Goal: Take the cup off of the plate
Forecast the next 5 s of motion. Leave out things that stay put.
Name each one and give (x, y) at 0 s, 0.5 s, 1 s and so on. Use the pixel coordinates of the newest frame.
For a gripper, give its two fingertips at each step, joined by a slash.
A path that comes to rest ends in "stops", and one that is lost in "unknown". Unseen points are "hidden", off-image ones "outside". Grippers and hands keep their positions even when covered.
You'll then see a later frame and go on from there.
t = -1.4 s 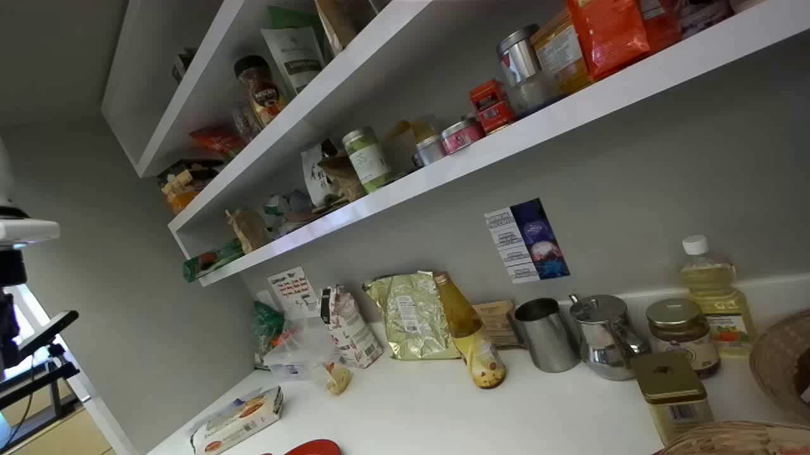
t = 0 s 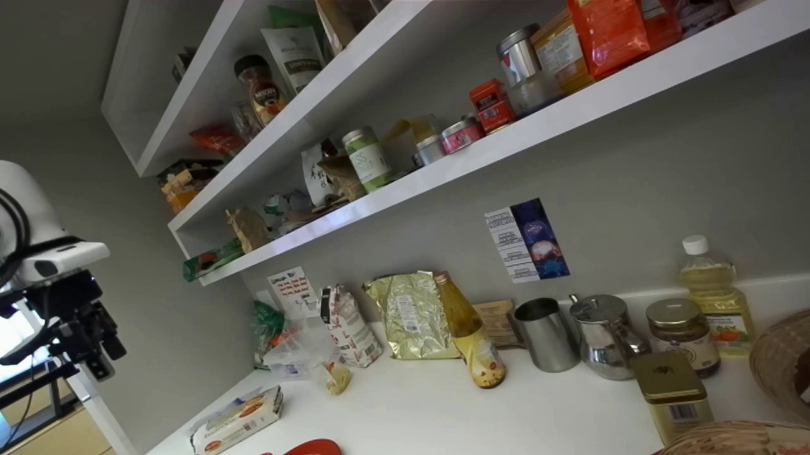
gripper: (110, 377)/(123, 358) (132, 406)/(153, 388) (153, 434)/(173, 414) (194, 443)/(210, 421) outside/(237, 435) outside outside outside outside outside outside

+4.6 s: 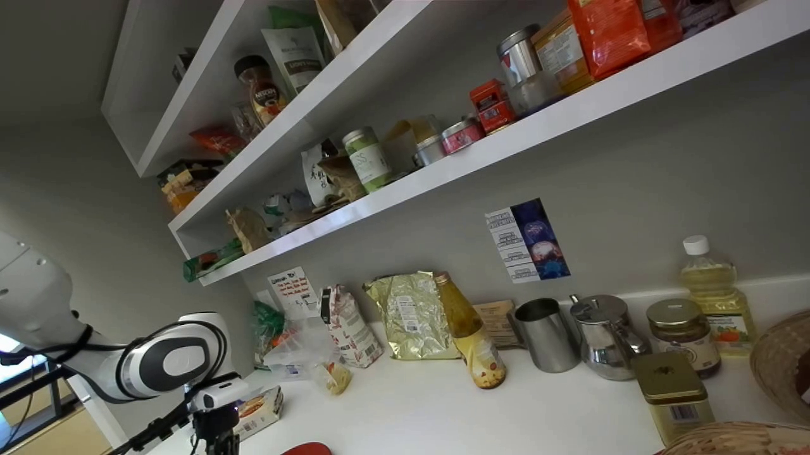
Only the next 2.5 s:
red cup: hidden hidden (247, 452) (238, 442) (237, 439) (229, 449)
gripper: outside outside outside (225, 438)/(226, 436) (225, 433)/(226, 431) (215, 450)/(216, 448)

